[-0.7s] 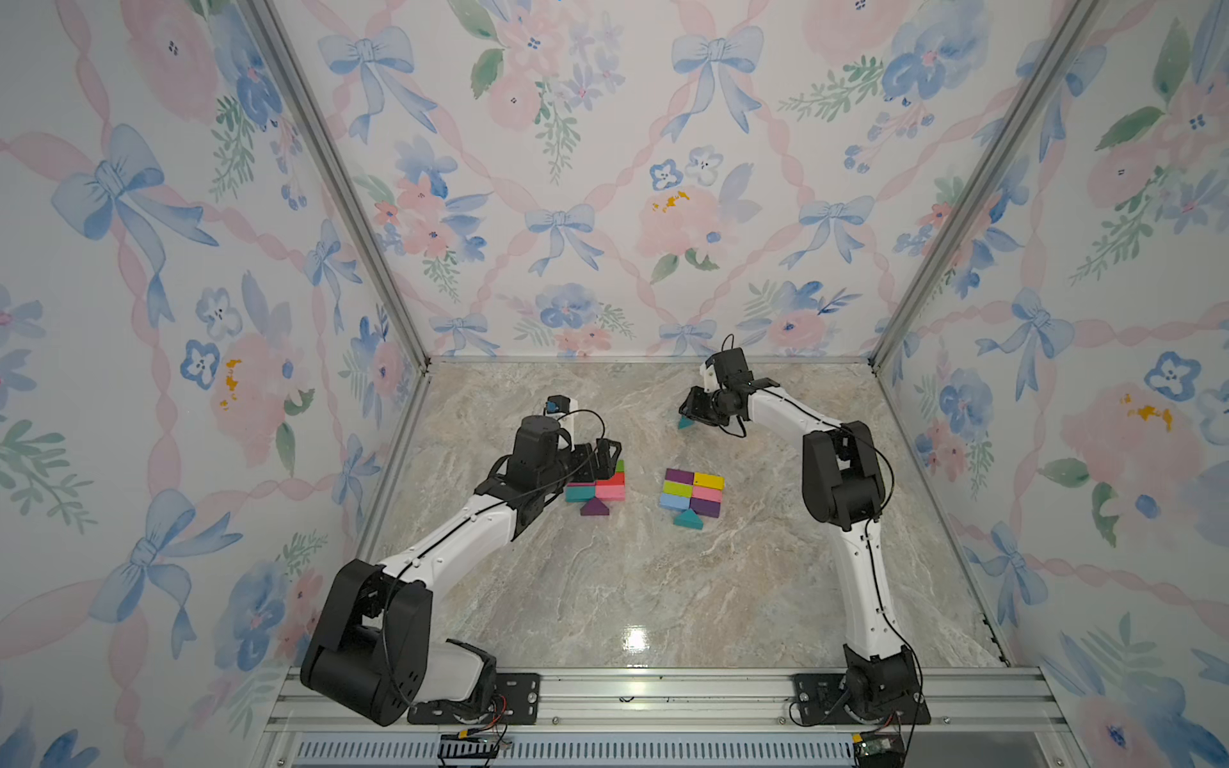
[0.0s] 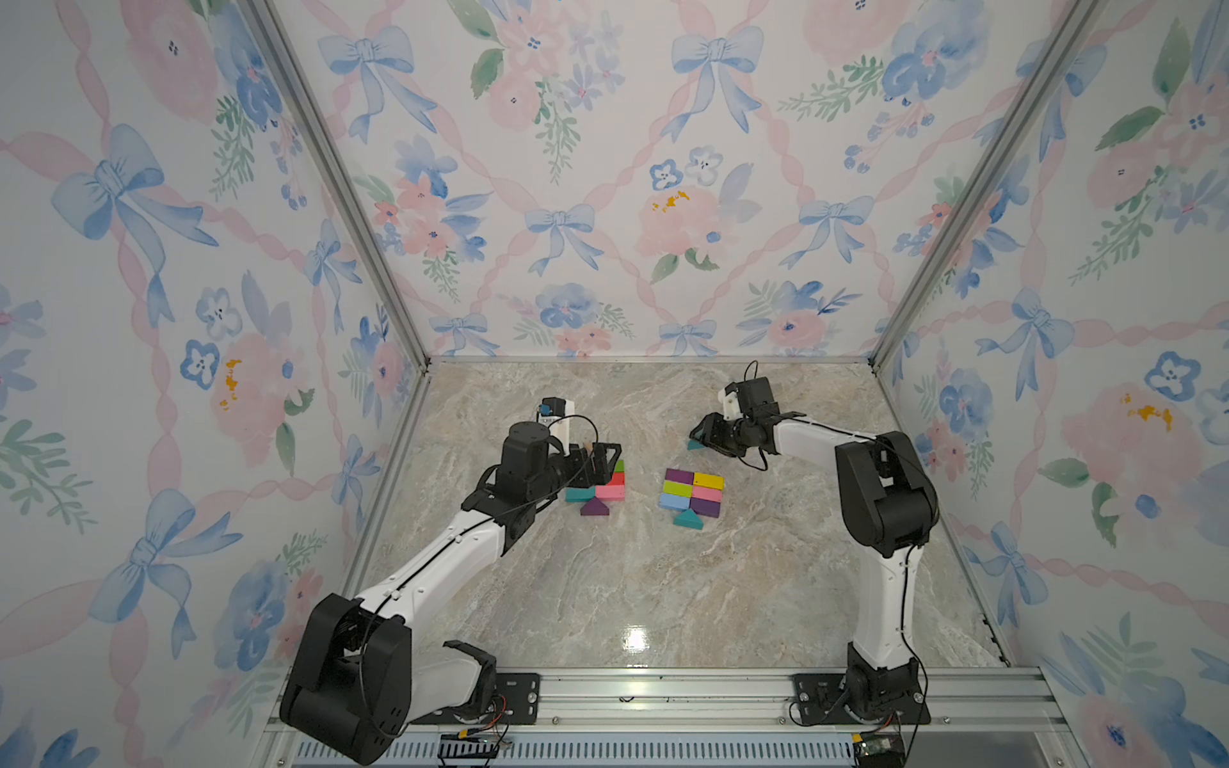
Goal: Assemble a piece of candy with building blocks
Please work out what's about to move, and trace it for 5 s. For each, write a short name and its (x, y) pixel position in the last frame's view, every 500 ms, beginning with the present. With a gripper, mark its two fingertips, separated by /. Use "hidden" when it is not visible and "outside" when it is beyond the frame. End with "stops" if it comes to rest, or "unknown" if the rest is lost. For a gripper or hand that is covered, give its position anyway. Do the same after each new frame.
robot's left gripper: (579, 449)/(620, 449) (577, 453)/(616, 453) (577, 452)/(617, 453) (583, 457)/(622, 457) (621, 471)/(660, 479) stops
robot's right gripper: (690, 435)/(706, 442) (683, 445)/(700, 452) (691, 429)/(724, 429) (676, 431)/(710, 430) (675, 441)/(709, 436) (678, 439)/(703, 434) (681, 445)/(703, 440) (680, 456)/(703, 451) stops

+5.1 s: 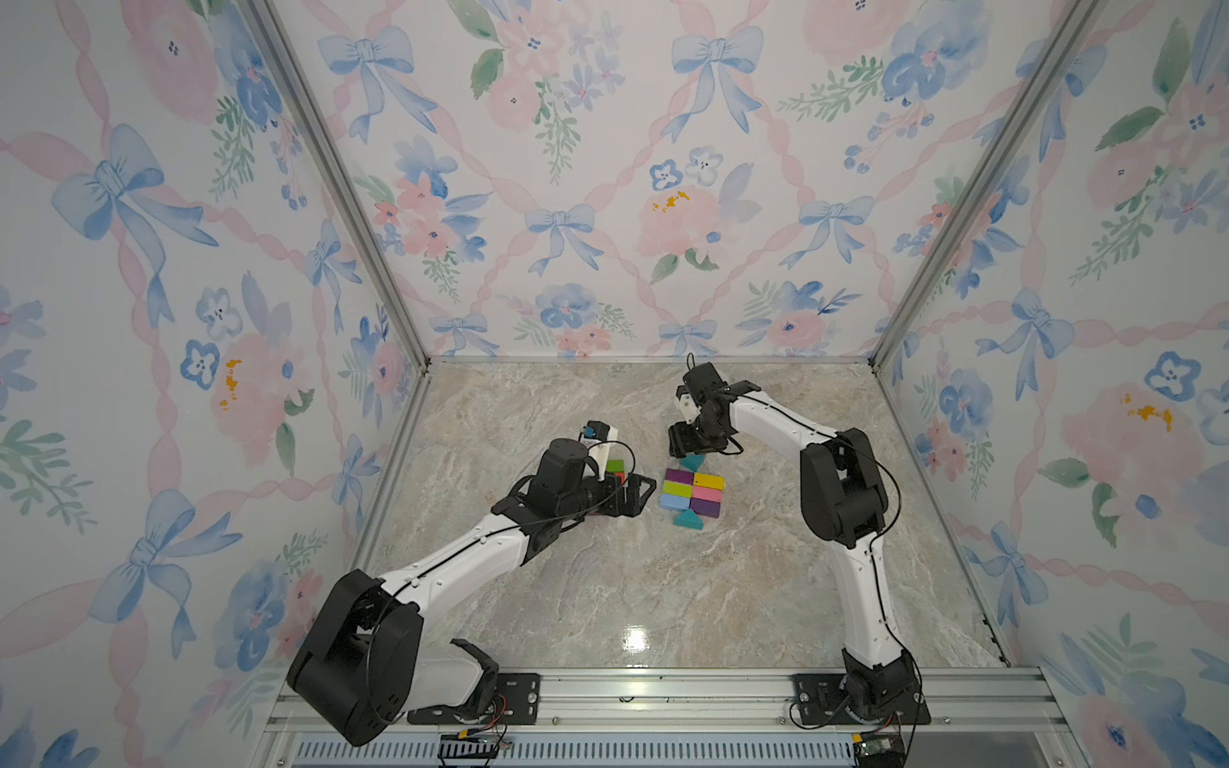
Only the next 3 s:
robot's left gripper: (616, 478)/(655, 485) (616, 478)/(655, 485) (616, 479)/(655, 486) (616, 478)/(655, 485) (555, 437)/(604, 437) (470, 468)/(520, 456) (468, 467)/(516, 457)
robot's right gripper: (671, 453)/(698, 448) (674, 457)/(700, 452) (678, 457)/(704, 452) (678, 447)/(704, 442) (730, 436)/(773, 430) (777, 471)/(821, 470) (777, 477)/(821, 473)

